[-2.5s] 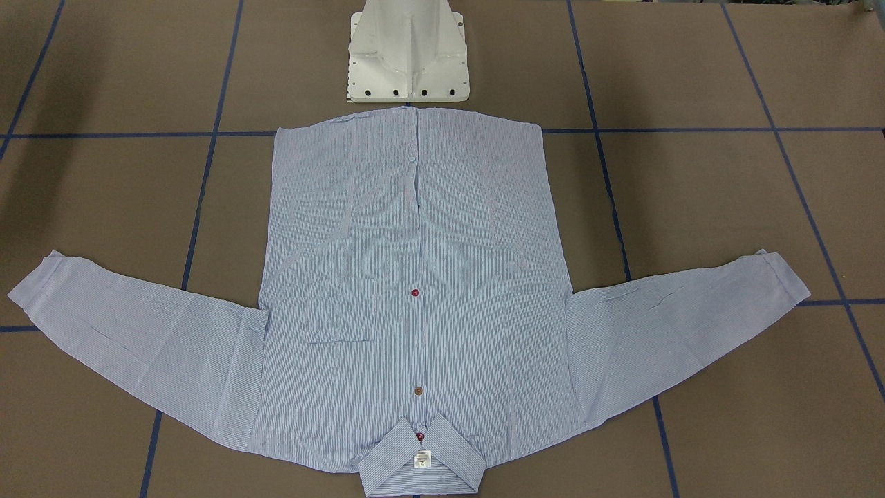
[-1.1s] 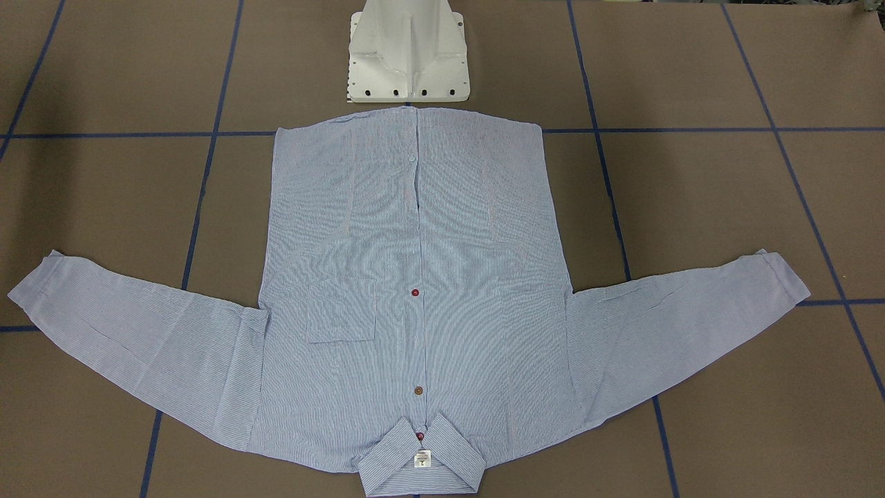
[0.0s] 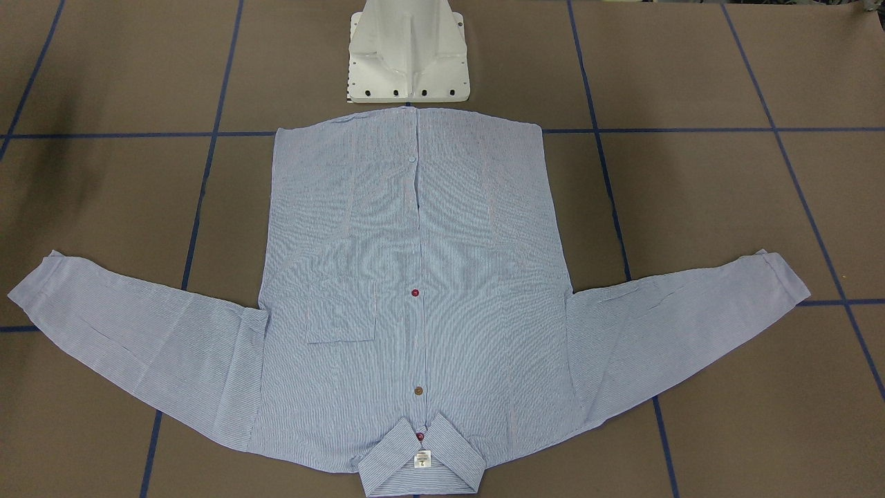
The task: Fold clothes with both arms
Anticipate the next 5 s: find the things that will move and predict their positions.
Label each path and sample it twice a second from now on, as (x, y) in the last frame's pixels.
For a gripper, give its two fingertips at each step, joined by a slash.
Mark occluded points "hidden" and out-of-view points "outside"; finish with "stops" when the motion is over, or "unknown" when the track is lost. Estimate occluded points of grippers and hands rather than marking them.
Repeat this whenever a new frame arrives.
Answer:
light blue striped shirt: (413, 306) (413, 306) (413, 306) (413, 306) (413, 306) (413, 305) (425, 304) (441, 304) (456, 304) stops
robot's right gripper: outside (35, 245)/outside (50, 259)/(17, 254) (63, 267)/(30, 263) (66, 268)/(40, 264) (59, 265)/(55, 265) (91, 272)/(87, 272) (225, 320)/(220, 320) (339, 309)/(334, 309) (430, 294)/(425, 294) (473, 292)/(459, 290)

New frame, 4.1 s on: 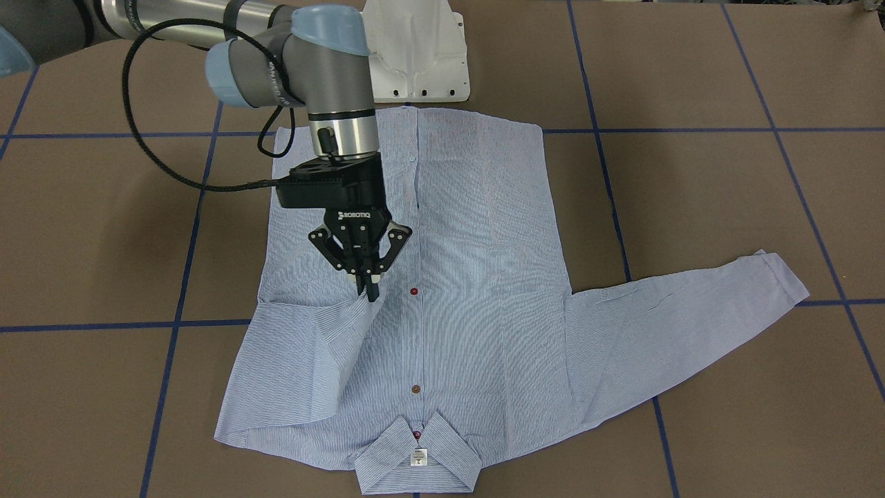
robot's left gripper: outside outside outside outside outside/(882, 181) (876, 246)/(820, 228) (833, 252)/(789, 242) (806, 259)/(765, 250) (792, 271)/(765, 266) (782, 270)/(769, 267) (768, 261)/(767, 261)
robot's right gripper: (368, 302)/(363, 302) (443, 291)/(438, 291) (492, 292)/(463, 287) (513, 296)/(455, 282) (436, 321)/(376, 307) (261, 318)/(190, 316) (62, 283)/outside outside outside stops

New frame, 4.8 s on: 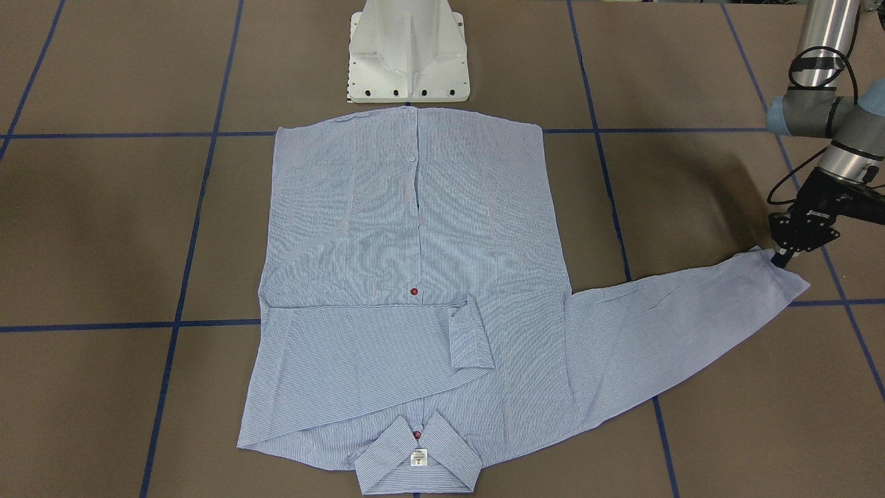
light blue striped shirt: (460, 304) (451, 303) (442, 301) (433, 299) (426, 297) (418, 295) stops
robot's left gripper: (775, 266)/(775, 265) (744, 253)/(744, 253) (695, 271)/(694, 271) (568, 286)/(567, 286) (415, 272)/(415, 272) (366, 272)/(366, 272) (336, 253)/(335, 252) (369, 236)/(328, 221) (443, 186)/(395, 163) (502, 162)/(457, 144) (537, 139)/(496, 130)
robot's right gripper: outside outside outside outside outside outside outside (19, 236)/outside (144, 187)/(86, 187) (232, 129)/(184, 126) (260, 106)/(215, 104)

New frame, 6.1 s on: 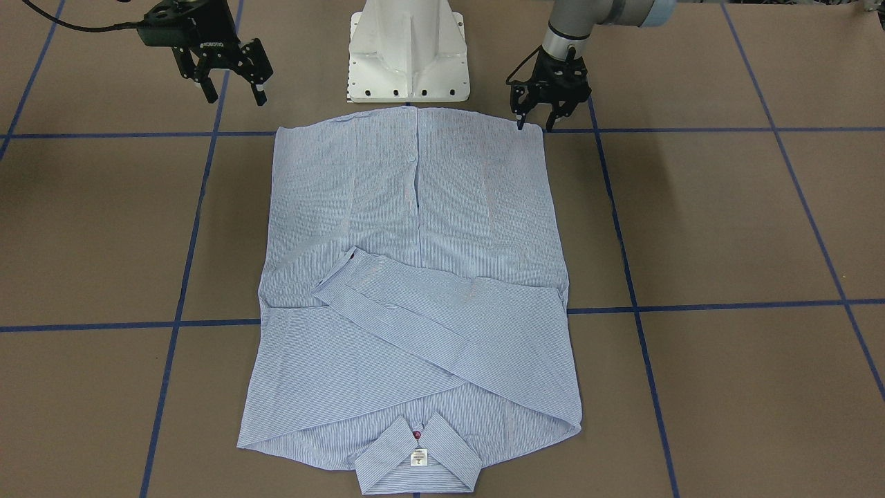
robot's left gripper: (546, 131)/(519, 128) (538, 132)/(524, 131) (531, 132)/(530, 132) (523, 122)/(522, 122) (517, 118)/(516, 118) (515, 117)/(515, 117) (515, 116)/(514, 116) (515, 116)/(514, 116) (515, 115)/(514, 115) (515, 115)/(514, 115) (509, 102)/(508, 102)
robot's right gripper: (262, 105)/(217, 103) (262, 105)/(217, 103) (263, 105)/(218, 103) (271, 113)/(228, 112) (279, 129)/(243, 128) (281, 136)/(256, 136) (288, 137)/(265, 136) (287, 136)/(271, 135) (285, 134)/(277, 134) (282, 133)/(281, 133) (279, 106)/(279, 106)

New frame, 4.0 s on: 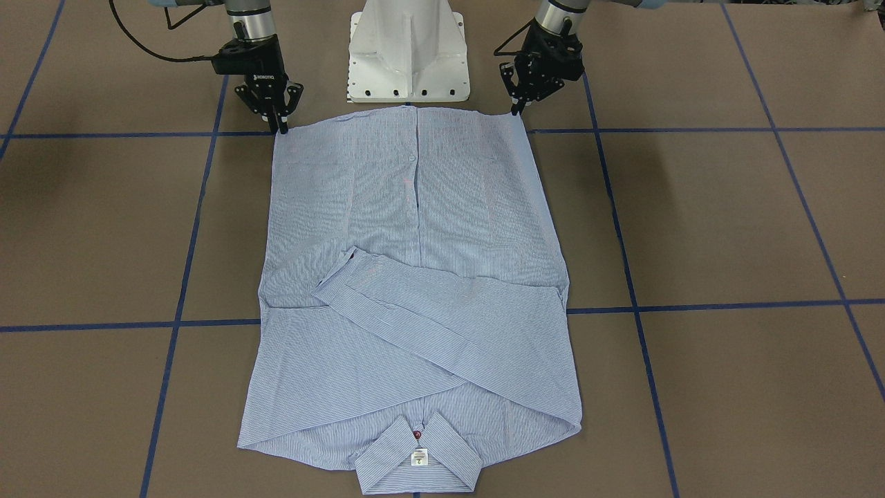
light blue striped shirt: (413, 295) (411, 289) (408, 283) (398, 215) (395, 211) (397, 242) (398, 273) (397, 278) stops
robot's left gripper: (515, 115)/(514, 115) (515, 115)/(514, 115) (509, 102)/(508, 102) (508, 21)/(507, 21) (517, 27)/(516, 26) (528, 133)/(527, 132) (550, 221)/(549, 221) (536, 301)/(535, 301) (542, 333)/(541, 333) (545, 335)/(544, 335) (549, 331)/(527, 324)
robot's right gripper: (285, 134)/(277, 134) (282, 133)/(281, 133) (279, 107)/(279, 107) (251, 23)/(250, 23) (241, 46)/(240, 46) (228, 123)/(228, 123) (242, 245)/(241, 245) (238, 302)/(238, 302) (226, 333)/(225, 333) (224, 336)/(224, 335) (241, 332)/(219, 327)

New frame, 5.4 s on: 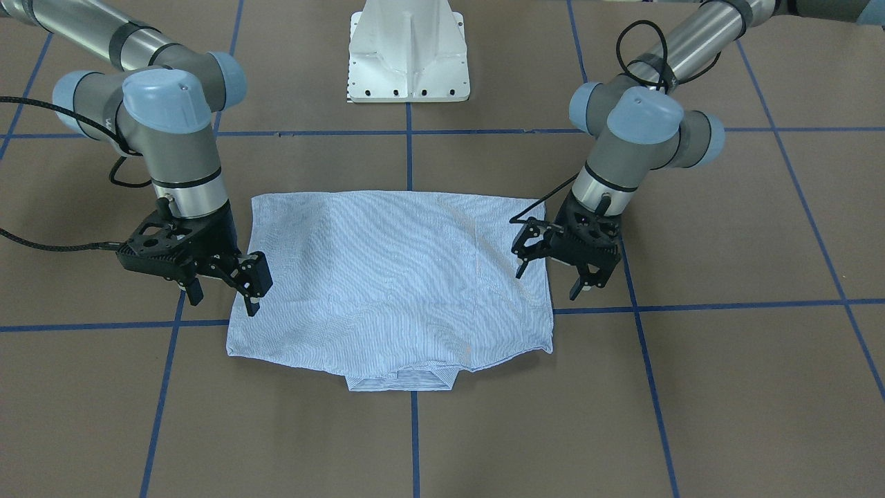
light blue striped shirt: (396, 284) (396, 284) (396, 284) (396, 283) (399, 281) (430, 297) (453, 319) (463, 345) (470, 362) stops
robot's left gripper: (565, 296)/(522, 278) (562, 245)/(520, 226) (540, 221)/(503, 205) (530, 212)/(510, 204) (532, 202)/(531, 202) (586, 256)/(585, 256) (608, 375)/(608, 375) (607, 466)/(606, 466) (619, 423)/(584, 414) (629, 394)/(571, 375) (630, 385)/(574, 367)
robot's right gripper: (253, 313)/(202, 303) (252, 306)/(198, 297) (253, 306)/(198, 297) (254, 305)/(200, 296) (255, 305)/(201, 296) (265, 300)/(211, 291) (287, 284)/(235, 276) (314, 259)/(263, 253) (341, 242)/(295, 230) (379, 232)/(341, 210) (384, 240)/(351, 218)

